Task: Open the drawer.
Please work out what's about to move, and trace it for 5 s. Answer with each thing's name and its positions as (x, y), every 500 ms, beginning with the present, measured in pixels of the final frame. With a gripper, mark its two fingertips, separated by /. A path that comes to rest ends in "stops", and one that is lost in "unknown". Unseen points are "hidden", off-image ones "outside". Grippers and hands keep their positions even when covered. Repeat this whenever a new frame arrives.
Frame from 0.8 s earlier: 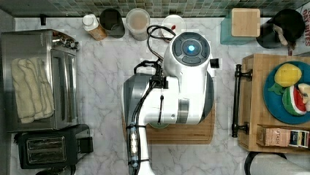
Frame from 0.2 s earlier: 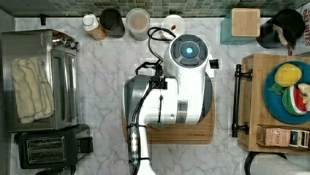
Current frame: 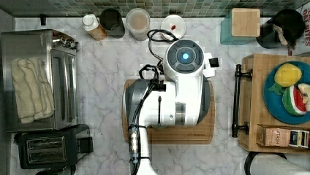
gripper: (188, 85)/(168, 71) (199, 89)/(176, 85) (227, 85)/(203, 82) (250, 92)/(226, 87) (250, 86)/(227, 84) (247, 91)/(224, 90) (253, 95)/(230, 93) (247, 103)/(225, 101) (245, 99)/(224, 96) (244, 96)/(223, 93) (240, 97)/(221, 94)

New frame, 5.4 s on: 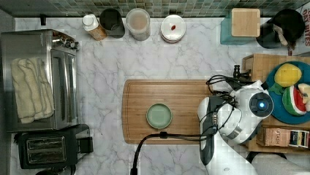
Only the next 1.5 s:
wooden drawer with black handle: (276, 102) (261, 101) (237, 100) (225, 100)
gripper: (239, 98)/(220, 94) (224, 95)/(205, 91) (196, 95)/(177, 90) (188, 95)/(169, 92)

